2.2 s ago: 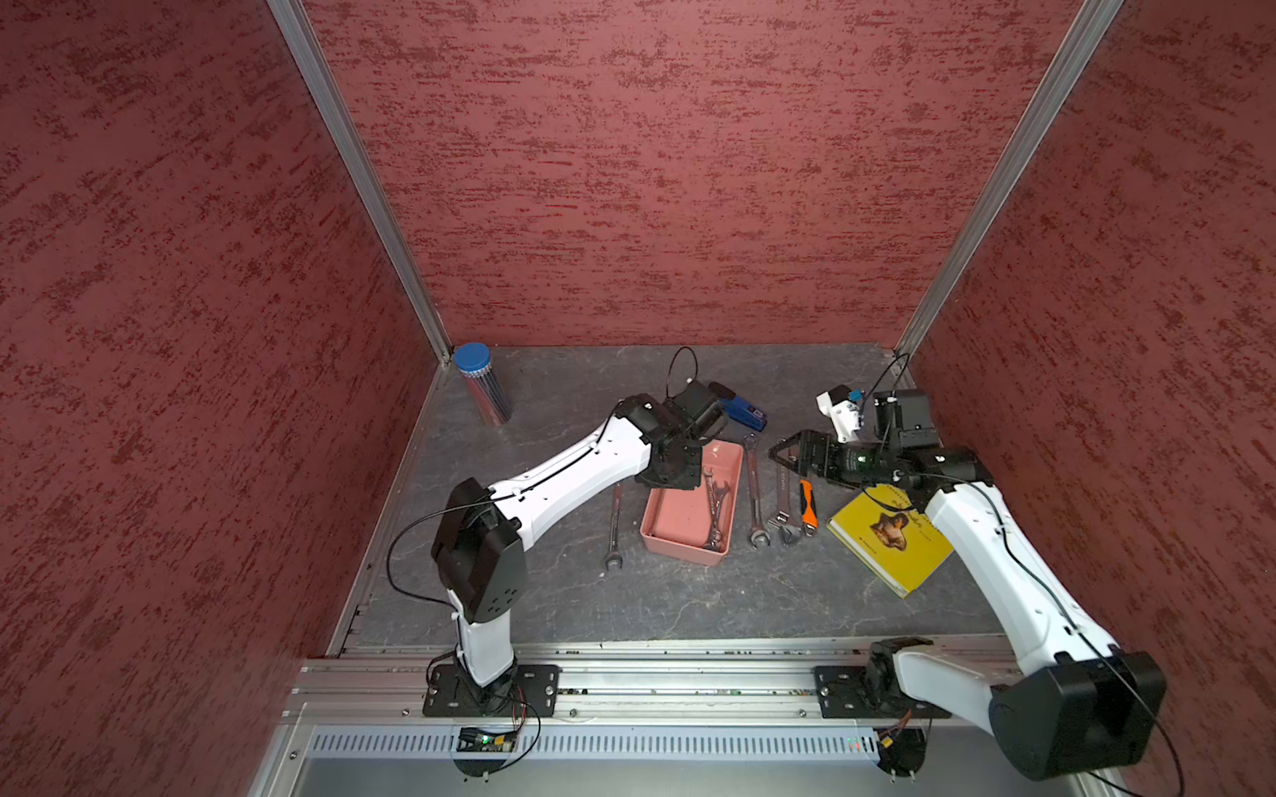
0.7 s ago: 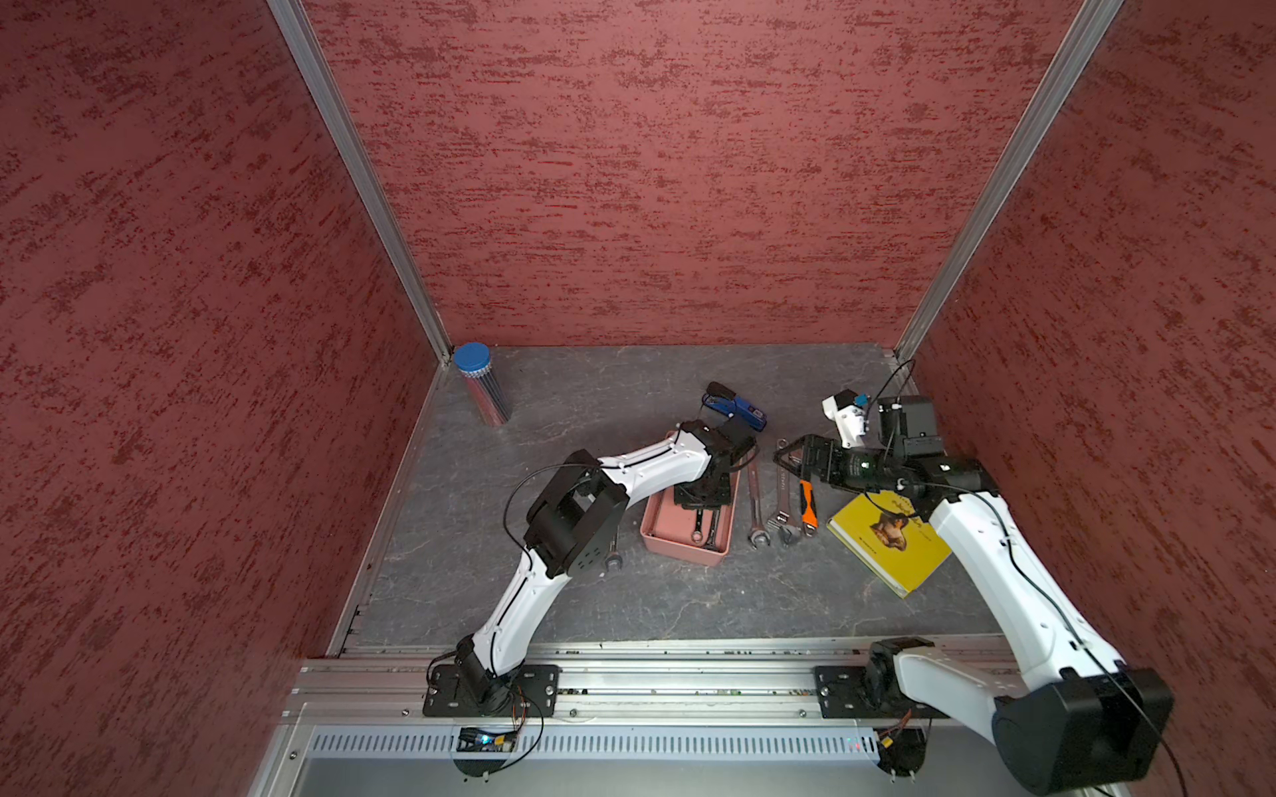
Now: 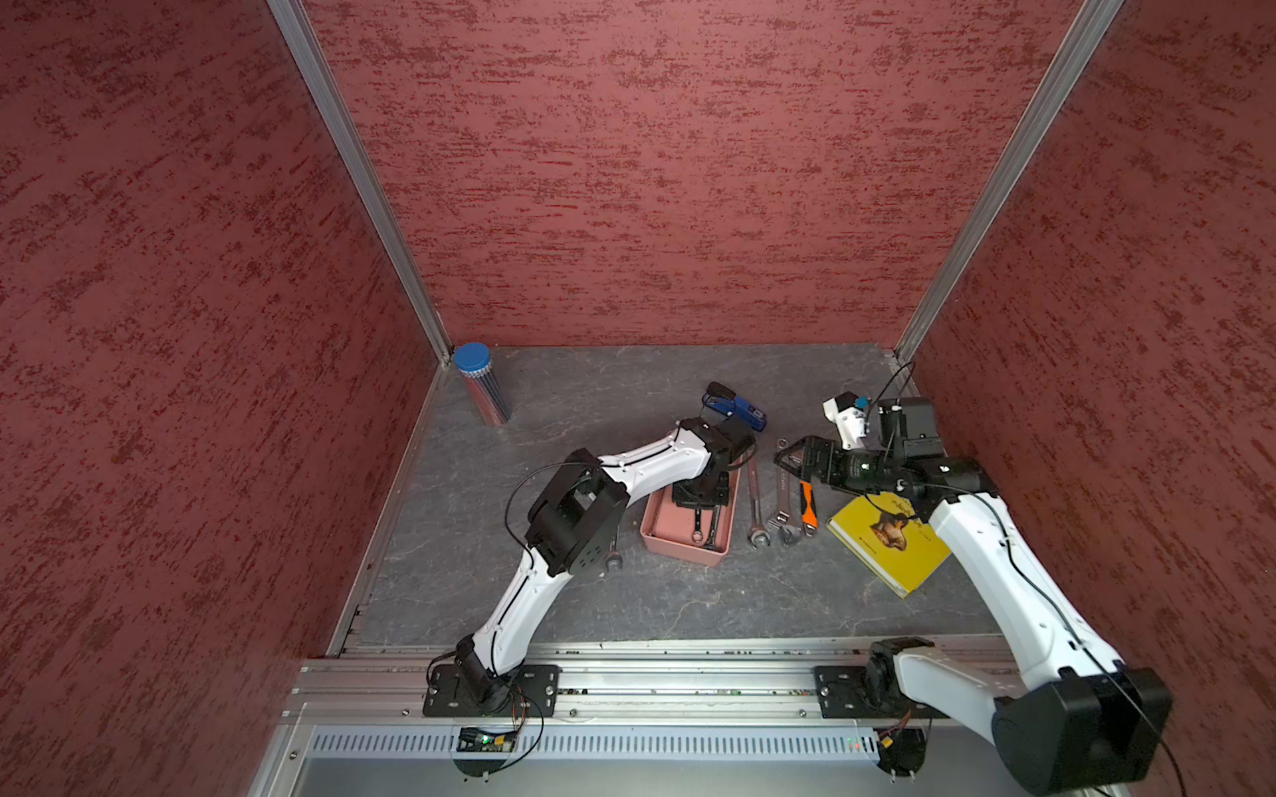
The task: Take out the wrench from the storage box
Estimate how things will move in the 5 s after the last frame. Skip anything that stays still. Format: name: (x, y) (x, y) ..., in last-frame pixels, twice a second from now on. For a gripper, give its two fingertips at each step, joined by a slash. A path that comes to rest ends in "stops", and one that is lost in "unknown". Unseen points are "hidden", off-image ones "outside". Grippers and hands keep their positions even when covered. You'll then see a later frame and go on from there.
small silver wrench: (700, 510) (692, 510) (681, 490) (617, 489) (587, 507) (593, 510) (594, 512) (594, 512) (594, 512) (594, 512) hidden
robot's left gripper: (696, 506)/(700, 506) (690, 504)/(694, 504) (684, 482)/(689, 482) (607, 485)/(612, 484) (584, 502)/(589, 502) (593, 508)/(597, 508) (587, 511)/(601, 512) (627, 477)/(644, 478) (670, 494)/(688, 496) (665, 496)/(682, 499) (659, 500)/(675, 504)
robot's right gripper: (776, 458)/(810, 470) (774, 458)/(807, 470) (774, 458)/(807, 471) (772, 456)/(803, 469) (759, 458)/(789, 470) (744, 465)/(774, 476) (744, 464)/(774, 475) (745, 462)/(776, 472) (752, 460)/(785, 470) (760, 456)/(794, 466) (763, 456)/(796, 466)

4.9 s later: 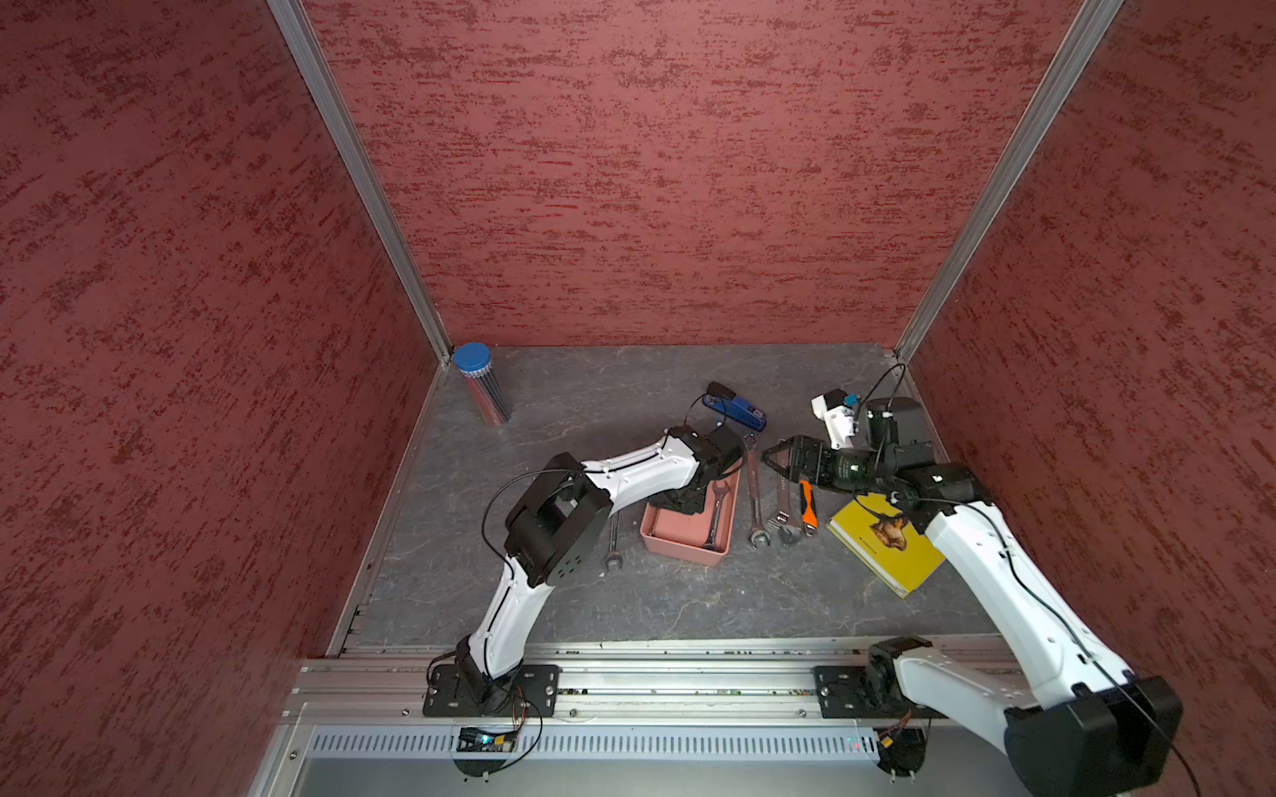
small silver wrench: (662, 500) (666, 506) (672, 507) (688, 510) (688, 510) (690, 510) (686, 509) (686, 493) (655, 488) (589, 501) (572, 512)
robot's left gripper: (659, 499)/(675, 503) (661, 504)/(676, 508) (667, 505)/(682, 507) (686, 509)/(699, 511) (680, 507)/(696, 510) (688, 513)/(691, 513) (684, 510)/(688, 510) (686, 487)/(690, 487) (665, 471)/(669, 472) (585, 494)/(589, 494) (570, 508)/(574, 508)

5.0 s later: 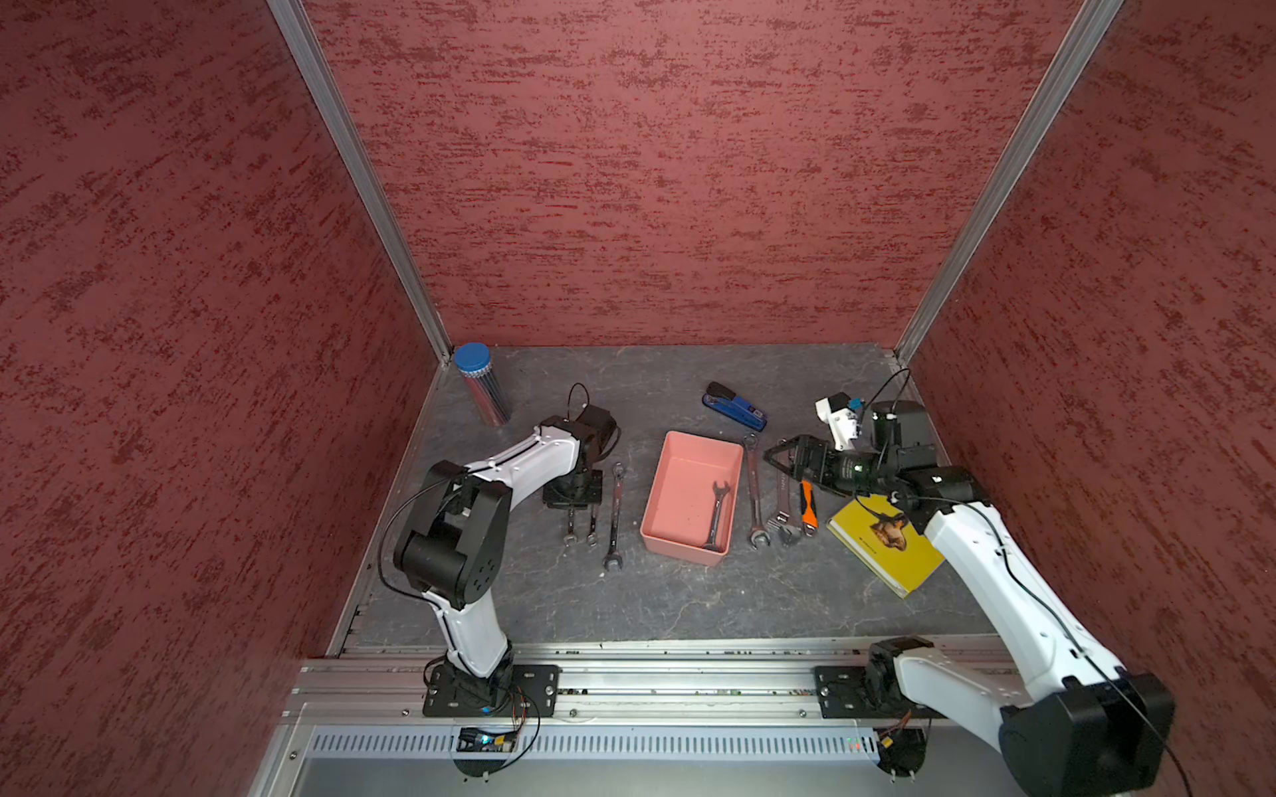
medium open-end steel wrench: (716, 514) (716, 514) (716, 514) (716, 514) (716, 514) (716, 515) (700, 516) (690, 514) (689, 514) stops
robot's left gripper: (570, 506)/(574, 507) (570, 513)/(579, 513) (600, 478)/(617, 478) (685, 494)/(705, 495) (703, 514)/(722, 516) (705, 518)/(723, 520) (691, 514)/(704, 516) (681, 508)/(697, 510) stops

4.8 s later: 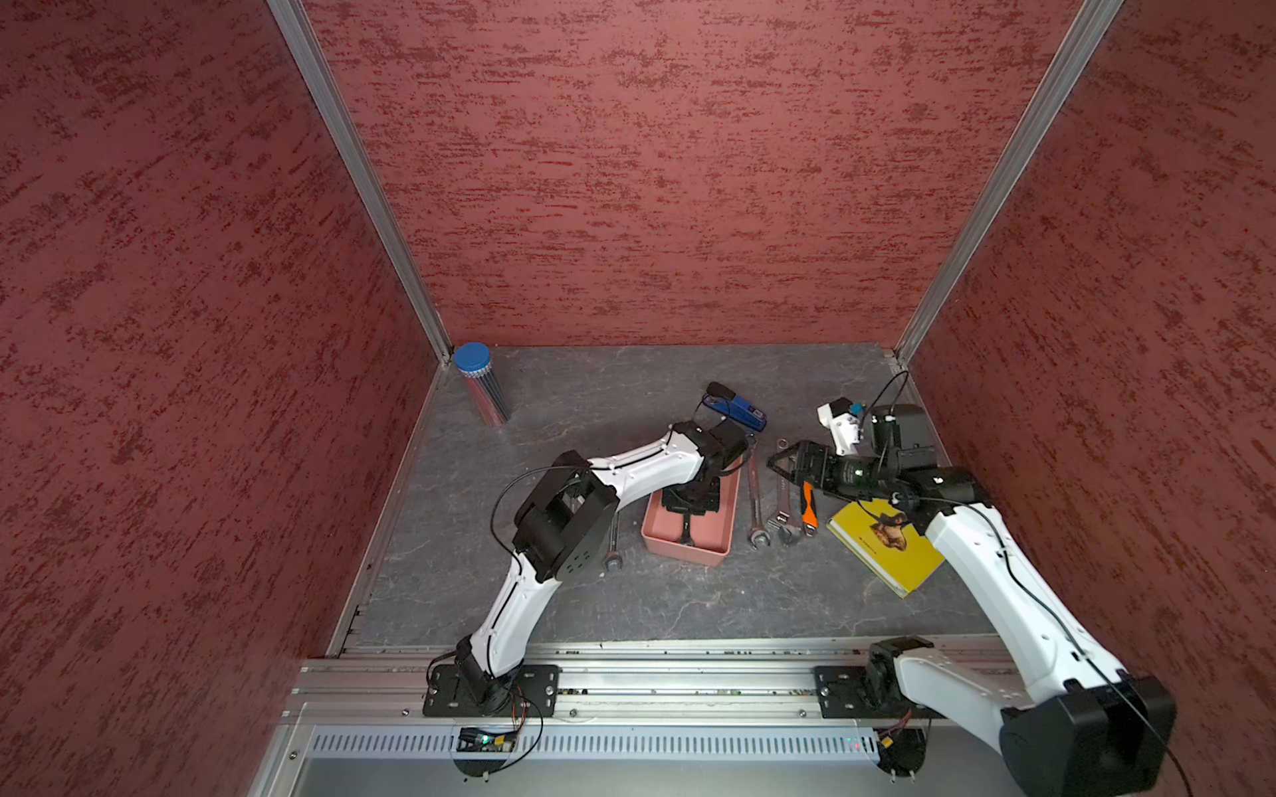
medium open-end steel wrench: (686, 514) (677, 497) (645, 503) (593, 537) (595, 541) (598, 546) (604, 539) (599, 532) (559, 529) (547, 528) (548, 526)
robot's left gripper: (685, 510)/(691, 510) (686, 494)/(692, 495) (642, 477)/(649, 477) (576, 505)/(582, 505) (594, 517)/(604, 517) (595, 534)/(607, 534) (601, 535)/(606, 535) (604, 518)/(610, 518) (549, 518)/(554, 518) (547, 519)/(552, 519) (542, 510)/(561, 511)

